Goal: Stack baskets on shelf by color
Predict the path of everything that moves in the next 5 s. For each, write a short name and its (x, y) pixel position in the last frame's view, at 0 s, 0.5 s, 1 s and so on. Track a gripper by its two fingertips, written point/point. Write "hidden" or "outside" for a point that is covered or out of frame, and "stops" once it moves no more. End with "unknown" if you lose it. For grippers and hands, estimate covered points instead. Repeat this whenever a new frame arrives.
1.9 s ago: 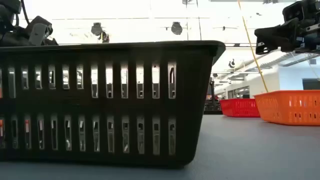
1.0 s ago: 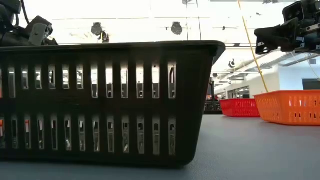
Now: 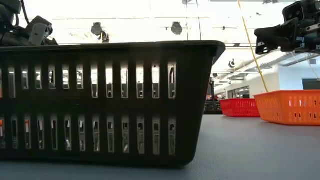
robot's left gripper: (82, 62)/(82, 61) (82, 62)/(82, 61) (82, 62)/(82, 61) (82, 61)/(82, 60) (80, 64)/(80, 64) (80, 75)/(80, 76) (90, 39)/(91, 39) (89, 39)/(89, 38) (83, 67)/(86, 62) (67, 94)/(71, 91) (59, 104)/(63, 103)
robot's right gripper: (251, 37)/(251, 37) (251, 34)/(251, 34) (250, 24)/(250, 24) (244, 34)/(244, 34) (242, 17)/(242, 17) (229, 45)/(229, 45) (223, 41)/(223, 41) outside outside outside outside

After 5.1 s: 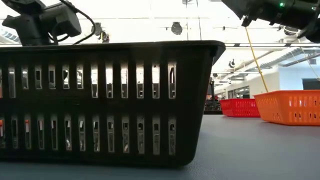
orange plastic basket: (40, 110) (60, 73) (80, 52) (84, 67) hidden hidden hidden hidden hidden hidden hidden
robot's left gripper: (61, 106)/(64, 105) (66, 73)/(66, 72) (98, 22)/(98, 22) (95, 60)/(94, 60) (89, 76)/(89, 76) (74, 93)/(73, 93) (82, 88)/(80, 89) (80, 84)/(79, 87) (80, 84)/(78, 88) (80, 87)/(80, 88) (77, 88)/(77, 88)

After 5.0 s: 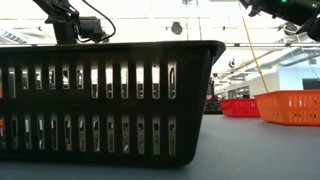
red plastic basket: hidden hidden hidden hidden hidden hidden hidden hidden (151, 75) (134, 69) (120, 74)
robot's left gripper: (77, 88)/(77, 88) (77, 87)/(77, 88) (79, 83)/(77, 84) (78, 84)/(76, 84) (100, 61)/(99, 62) (134, 72)/(131, 75) (128, 96)/(116, 101) (127, 99)/(126, 100) (128, 81)/(128, 81) (118, 69)/(117, 69) (104, 73)/(104, 73)

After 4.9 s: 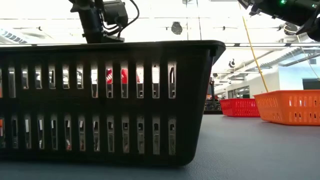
red plastic basket: (122, 74) (114, 75) (118, 85) hidden hidden hidden hidden hidden hidden hidden hidden
robot's left gripper: (106, 76)/(106, 77) (105, 73)/(105, 73) (106, 85)/(106, 85) (102, 84)/(102, 85) (105, 85)/(103, 86) (106, 88)/(106, 88) (106, 88)/(106, 88) (108, 87)/(107, 87) (109, 87)/(109, 87) (110, 82)/(109, 83) (100, 67)/(100, 69)

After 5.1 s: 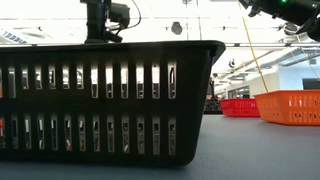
robot's left gripper: (97, 70)/(96, 72) (85, 79)/(84, 81) (89, 81)/(88, 82) (86, 87)/(85, 88) (86, 87)/(85, 88) (81, 87)/(80, 87) (81, 86)/(80, 86) (81, 86)/(79, 86) (77, 85)/(76, 85) (92, 71)/(91, 72) (116, 54)/(106, 54)

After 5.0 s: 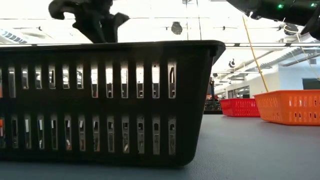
black plastic basket: hidden hidden hidden (158, 106) (162, 66) (156, 34) (154, 54) (154, 80) (154, 96) stops
robot's left gripper: (118, 52)/(108, 53) (124, 75)/(109, 82) (125, 93)/(114, 98) (125, 100)/(124, 100) (133, 59)/(132, 59) (138, 17)/(138, 17) (146, 53)/(146, 53) (145, 82)/(145, 83) (146, 83)/(147, 85) (148, 51)/(150, 53) (94, 61)/(91, 61)

